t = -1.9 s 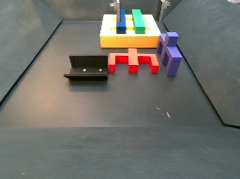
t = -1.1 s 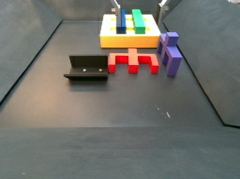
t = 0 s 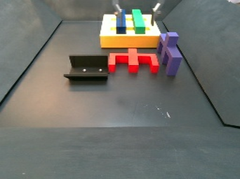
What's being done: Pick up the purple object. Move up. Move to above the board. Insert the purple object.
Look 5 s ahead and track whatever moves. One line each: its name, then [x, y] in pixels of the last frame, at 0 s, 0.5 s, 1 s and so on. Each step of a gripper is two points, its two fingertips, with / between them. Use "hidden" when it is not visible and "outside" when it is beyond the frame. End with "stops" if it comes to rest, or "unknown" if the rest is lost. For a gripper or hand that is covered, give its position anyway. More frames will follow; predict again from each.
gripper: [122, 24]/[151, 24] [131, 27]/[158, 30] [132, 25]/[157, 32] [139, 26]/[159, 35] [155, 31]/[170, 40] [164, 35]/[173, 46] [168, 36]/[173, 47] [166, 35]/[172, 46] [168, 38]/[171, 43] [170, 38]/[173, 43] [171, 37]/[174, 42]

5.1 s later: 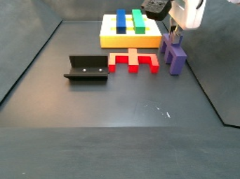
purple three-pronged block: [174, 53] [182, 32] [190, 11] [194, 2] hidden hidden hidden hidden hidden hidden hidden
gripper: [171, 37]/[174, 42] [173, 23]/[177, 28] outside outside outside outside outside outside outside outside outside

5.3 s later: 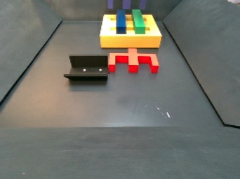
purple three-pronged block: [127, 2] [128, 4] [130, 4] [130, 6] [129, 7] stops
gripper: outside outside outside outside outside outside outside [125, 1]/[134, 1] [126, 0]/[134, 0] stops

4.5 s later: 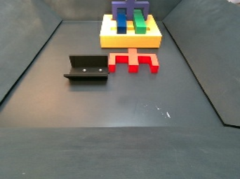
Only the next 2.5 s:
gripper: outside outside outside outside [125, 0]/outside [124, 4]/[132, 4]

